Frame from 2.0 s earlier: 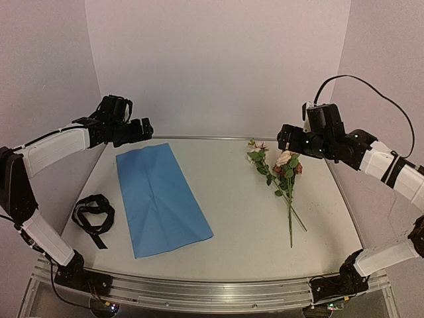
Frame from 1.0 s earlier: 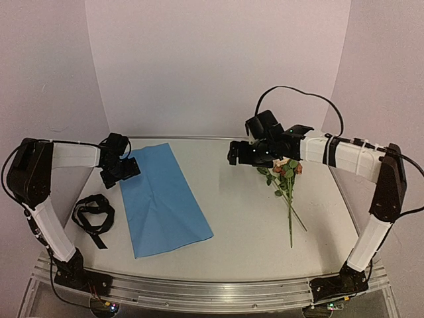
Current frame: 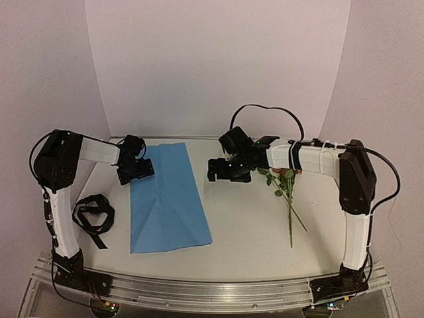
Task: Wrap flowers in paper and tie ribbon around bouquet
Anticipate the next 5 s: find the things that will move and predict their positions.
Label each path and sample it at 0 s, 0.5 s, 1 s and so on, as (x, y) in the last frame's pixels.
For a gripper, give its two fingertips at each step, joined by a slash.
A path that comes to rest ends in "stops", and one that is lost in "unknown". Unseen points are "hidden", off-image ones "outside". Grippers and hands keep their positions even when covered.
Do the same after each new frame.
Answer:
blue wrapping paper: (167, 201) (189, 205) (193, 207) (197, 209) stops
left gripper: (153, 174)/(140, 178) (174, 176)/(161, 180) (174, 179)/(161, 184) (174, 183)/(161, 187) (173, 187)/(163, 192) stops
right gripper: (209, 176)/(211, 182) (215, 189)/(217, 195) (220, 196)/(221, 202) (225, 203)/(225, 208) (224, 206)/(226, 211) (219, 209)/(227, 213) (222, 220)/(232, 226) (226, 233)/(237, 240) (230, 246)/(242, 255) (235, 248)/(244, 255) (235, 248)/(244, 254)

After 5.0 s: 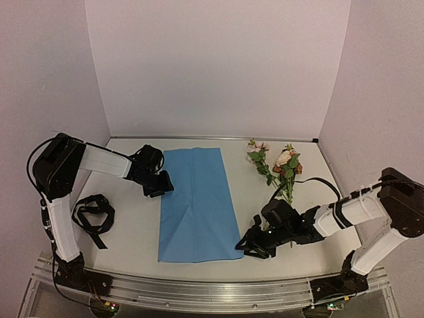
left gripper: (174, 189)/(165, 194) (174, 189)/(165, 194) (174, 189)/(165, 194) (176, 188)/(165, 194) (181, 183)/(166, 192) (192, 170)/(176, 184) (196, 169)/(180, 183) (195, 170)/(178, 182) (188, 159)/(171, 172) (184, 156)/(170, 170) (179, 163)/(173, 168)
right gripper: (235, 248)/(244, 254) (236, 249)/(244, 254) (237, 244)/(240, 247) (229, 233)/(232, 235) (216, 230)/(219, 232) (210, 235)/(213, 238) (201, 243)/(205, 245) (196, 247)/(199, 250) (195, 251)/(198, 253) (197, 257)/(201, 259) (196, 257)/(199, 259)

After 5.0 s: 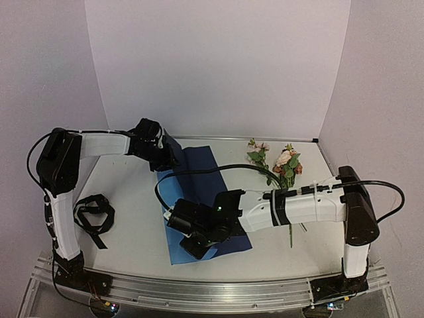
blue wrapping paper: (198, 205) (198, 205) (182, 209) (181, 213) (180, 211) (175, 207) (171, 202) (168, 200) (174, 202) (174, 194) (171, 185)
left gripper: (179, 164)/(173, 168) (172, 163)/(168, 166) (160, 167)/(157, 170) (162, 172)/(158, 174) (161, 173)/(157, 175) (152, 164)/(149, 166) (144, 155)/(140, 157) (131, 152)/(128, 155) (133, 158)/(129, 162) (141, 149)/(137, 153) (147, 140)/(143, 143)
right gripper: (196, 257)/(199, 259) (188, 249)/(193, 253) (207, 206)/(211, 212) (205, 214)/(208, 220) (204, 216)/(207, 221) (208, 216)/(211, 222) (211, 217)/(214, 222) (221, 213)/(225, 219) (228, 208)/(231, 214) (219, 189)/(222, 195) (202, 196)/(205, 203)

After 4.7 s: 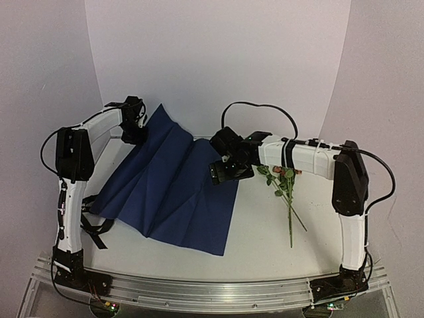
blue wrapping paper: (170, 187) (172, 184) (177, 191) (183, 199) (183, 202) (183, 202) (181, 202) (178, 200) (176, 202) stops
left gripper: (145, 141)/(141, 144) (148, 138)/(144, 142) (148, 139)/(143, 142) (148, 139)/(143, 142) (151, 140)/(147, 144) (165, 159)/(154, 166) (170, 175)/(162, 182) (172, 171)/(164, 177) (172, 170)/(163, 176) (172, 168)/(162, 174) (181, 164)/(170, 169)
right gripper: (212, 178)/(215, 185) (195, 209)/(199, 215) (203, 222)/(207, 228) (211, 234)/(214, 240) (210, 232)/(213, 238) (205, 202)/(208, 209) (202, 187)/(204, 193) (208, 199)/(210, 205) (212, 217)/(214, 223) (222, 213)/(224, 219) (239, 183)/(241, 189)

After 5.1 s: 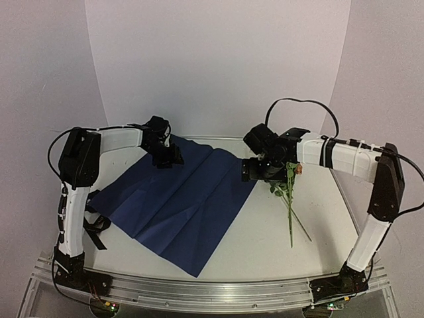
blue wrapping paper: (174, 201) (175, 202) (176, 202) (183, 205) (187, 209) stops
bunch of artificial flowers: (281, 178) (281, 178) (281, 178) (281, 178) (282, 179) (282, 179) (282, 179) (282, 179) (284, 175) (289, 168) (293, 162)
left gripper: (184, 163)/(172, 168) (207, 179)/(196, 182) (231, 194)/(219, 196) (245, 201)/(233, 202) (250, 205)/(238, 206) (243, 196)/(231, 197) (233, 183)/(220, 184) (211, 178)/(198, 180) (202, 175)/(189, 177) (199, 171)/(187, 173) (197, 167)/(185, 169)
right gripper: (242, 176)/(244, 182) (259, 175)/(260, 181) (275, 174)/(276, 180) (281, 177)/(285, 184) (280, 186)/(288, 193) (279, 198)/(292, 201) (280, 201)/(292, 204) (283, 202)/(290, 204) (286, 197)/(291, 199) (288, 190)/(293, 193) (290, 184)/(295, 186)

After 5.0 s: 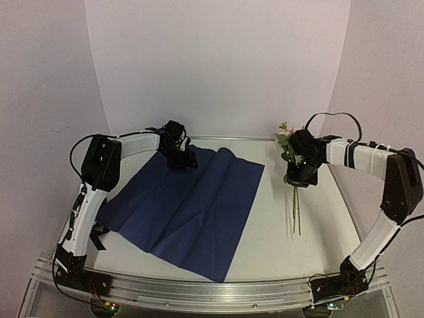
bunch of artificial flowers: (293, 162) (284, 145) (246, 136) (200, 144) (185, 158) (184, 173) (183, 178) stops
left gripper: (197, 167)/(185, 169) (195, 155)/(183, 157) (177, 151)/(164, 156) (159, 155)/(145, 162) (159, 158)/(145, 165) (160, 158)/(146, 165) (162, 160)/(149, 167) (176, 162)/(164, 167) (194, 163)/(181, 167) (211, 165)/(199, 168) (215, 168)/(202, 170)
right gripper: (290, 184)/(295, 186) (282, 170)/(287, 172) (248, 163)/(253, 165) (204, 172)/(209, 173) (187, 184)/(193, 185) (186, 192)/(193, 193) (180, 194)/(196, 195) (193, 192)/(211, 194) (210, 190)/(228, 192) (227, 188)/(244, 190) (241, 187)/(259, 194)

